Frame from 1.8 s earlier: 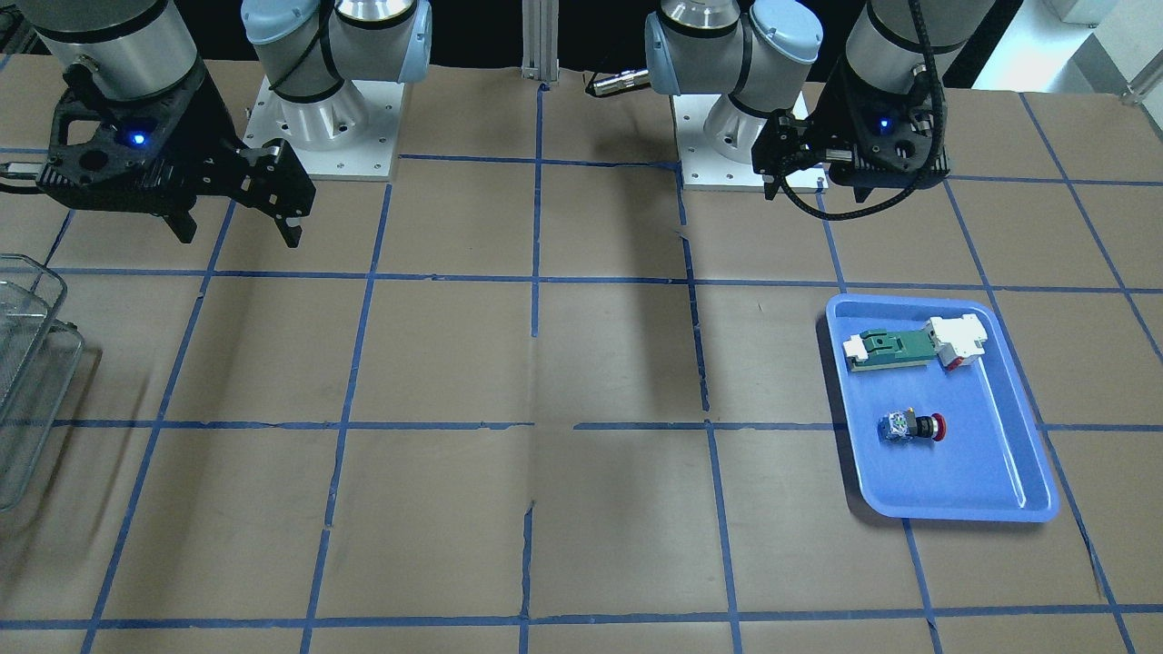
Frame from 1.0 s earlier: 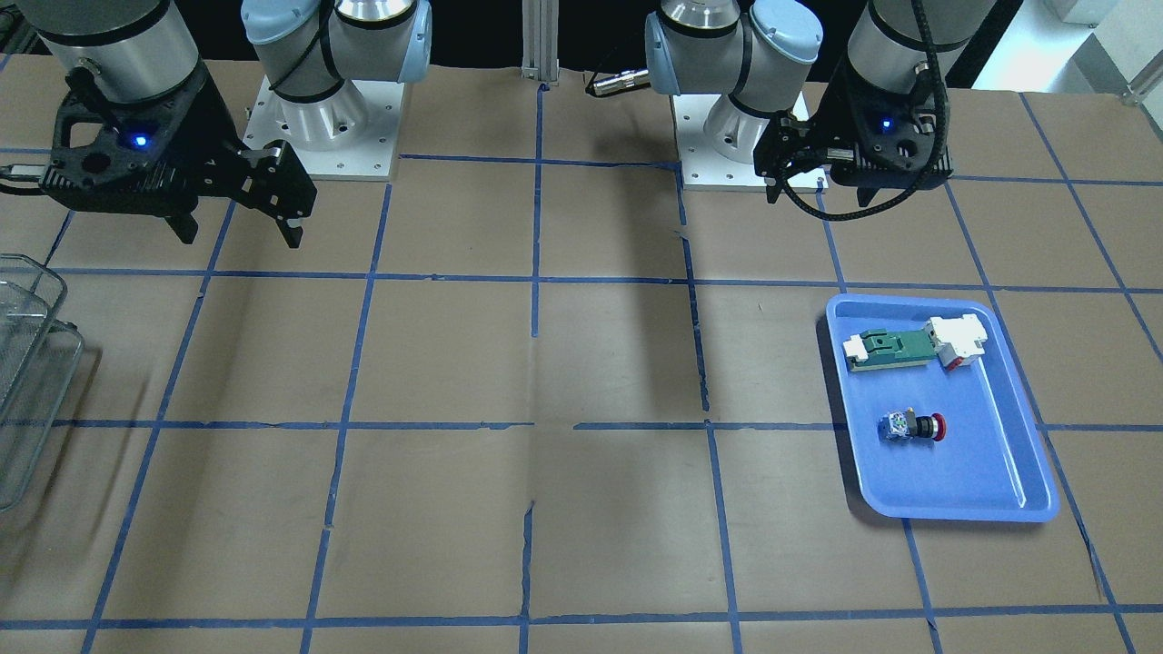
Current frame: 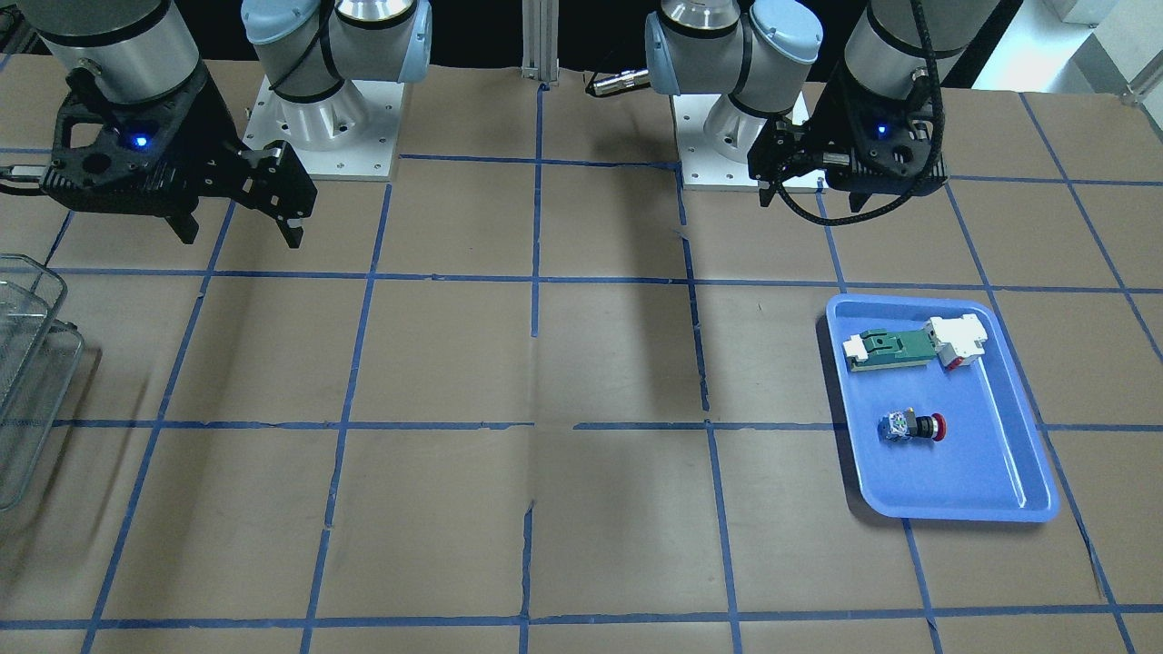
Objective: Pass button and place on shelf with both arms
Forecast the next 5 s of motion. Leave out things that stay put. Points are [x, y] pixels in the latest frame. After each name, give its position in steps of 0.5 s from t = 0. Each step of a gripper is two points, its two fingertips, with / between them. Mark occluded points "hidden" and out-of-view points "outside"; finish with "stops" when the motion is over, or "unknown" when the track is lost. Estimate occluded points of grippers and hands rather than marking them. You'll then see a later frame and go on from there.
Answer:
robot's left gripper: [847, 207]/[766, 202] [860, 217]/[778, 215] [955, 242]/[889, 266] [1044, 270]/[1020, 316] [1050, 319]/[1053, 371] [1011, 377]/[1030, 433] [978, 390]/[1001, 448] [953, 404]/[977, 462] [938, 404]/[961, 462] [931, 406]/[953, 464] [929, 407]/[950, 464]

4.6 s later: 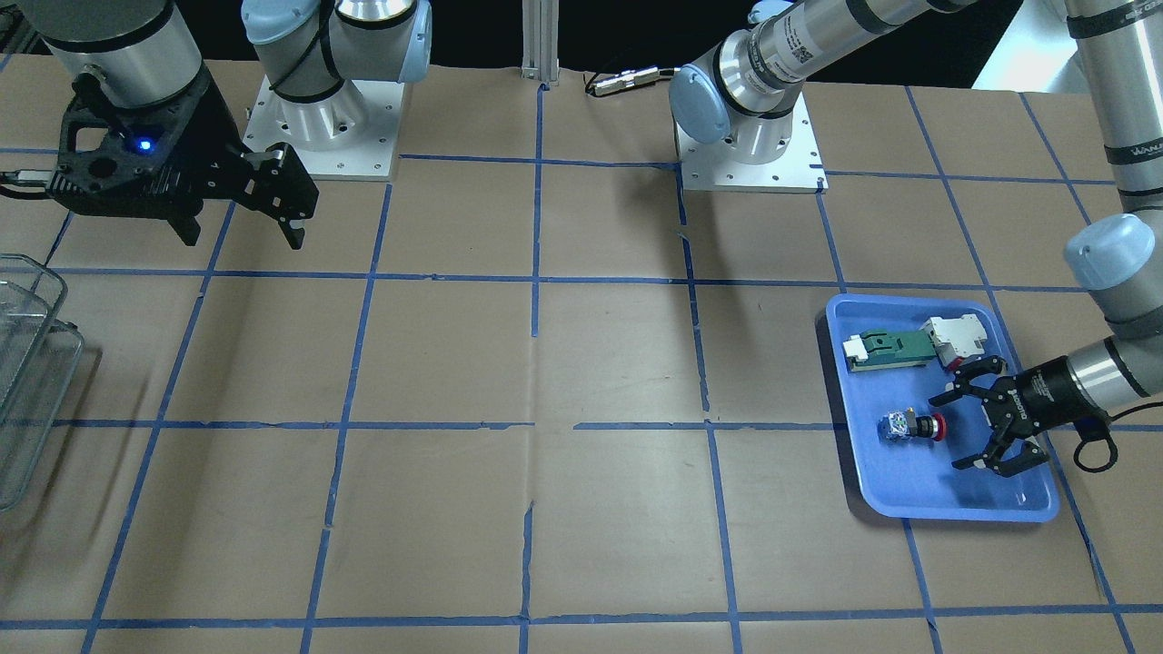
red push button: [912, 427] [912, 427] [912, 427] [911, 425] [890, 418] [844, 406] [798, 394] [672, 365] [538, 335] [445, 306] [414, 282]
robot's left gripper: [931, 406]/[952, 464] [929, 407]/[950, 465] [924, 410]/[947, 466] [918, 423]/[930, 454] [916, 416]/[925, 441] [922, 410]/[931, 436] [822, 395]/[829, 425] [637, 344]/[640, 377] [509, 328]/[512, 360] [462, 301]/[464, 333] [431, 281]/[433, 312]
robot's right gripper: [299, 241]/[204, 237] [299, 241]/[204, 237] [299, 241]/[204, 237] [299, 241]/[205, 237] [299, 240]/[205, 237] [298, 241]/[204, 239] [301, 254]/[207, 258] [314, 243]/[221, 253] [327, 203]/[245, 248] [318, 196]/[272, 266] [334, 220]/[308, 294]

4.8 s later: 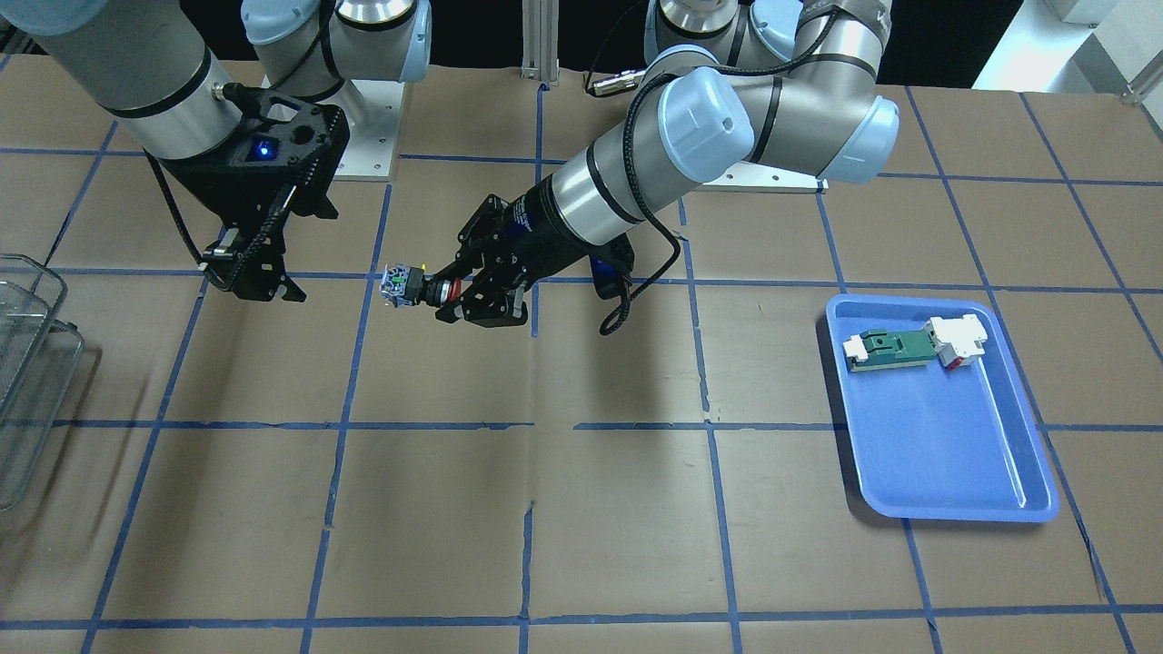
red push button: [420, 287] [402, 272] [384, 258] [382, 256] [384, 257] [384, 260] [382, 265] hidden hidden hidden hidden
robot's left gripper: [439, 286]/[441, 317] [417, 271]/[419, 302] [404, 256]/[406, 287] [404, 251]/[406, 281] [405, 251]/[406, 282] [402, 226]/[406, 282] [422, 232]/[429, 297] [544, 315]/[553, 377] [691, 338]/[682, 396] [782, 287]/[742, 328] [838, 230]/[767, 243]
robot's right gripper: [332, 217]/[302, 291] [354, 220]/[336, 294] [371, 233]/[355, 305] [374, 244]/[363, 295] [374, 254]/[366, 288] [374, 256]/[367, 288] [369, 259]/[363, 291] [226, 290]/[206, 323] outside outside outside

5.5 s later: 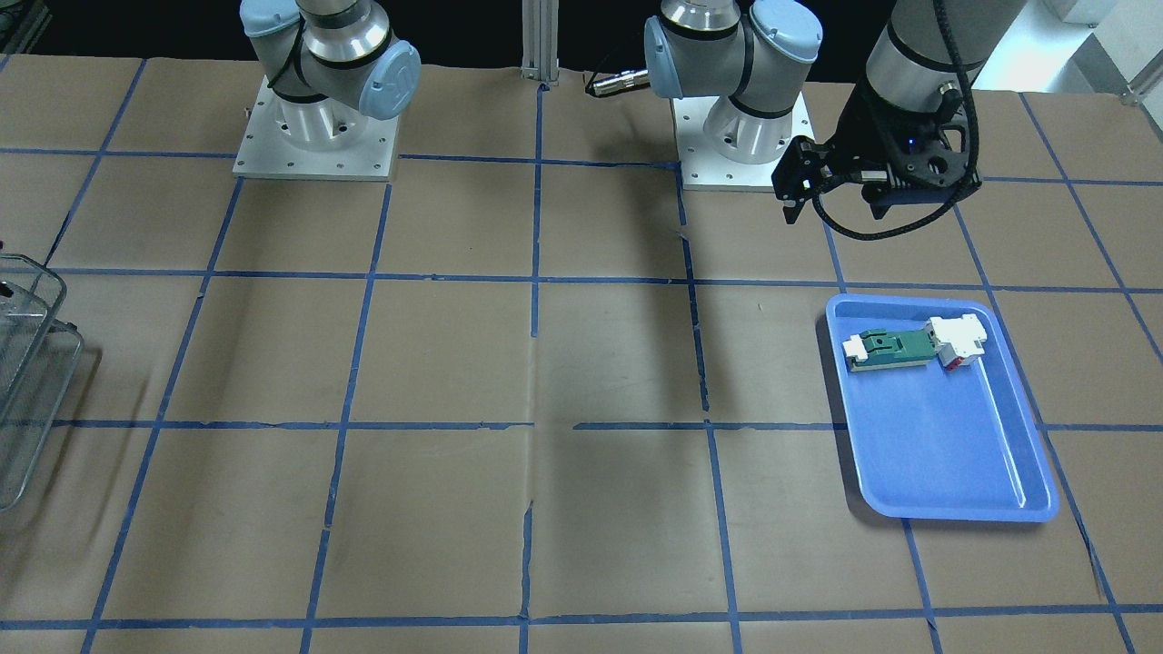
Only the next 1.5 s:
robot's left gripper: [870, 214]/[790, 219] [867, 205]/[787, 205] [847, 207]/[768, 203] [845, 206]/[766, 202]
robot's right gripper: [12, 295]/outside [248, 282]/[168, 341] [313, 247]/[219, 279] [319, 233]/[226, 245]

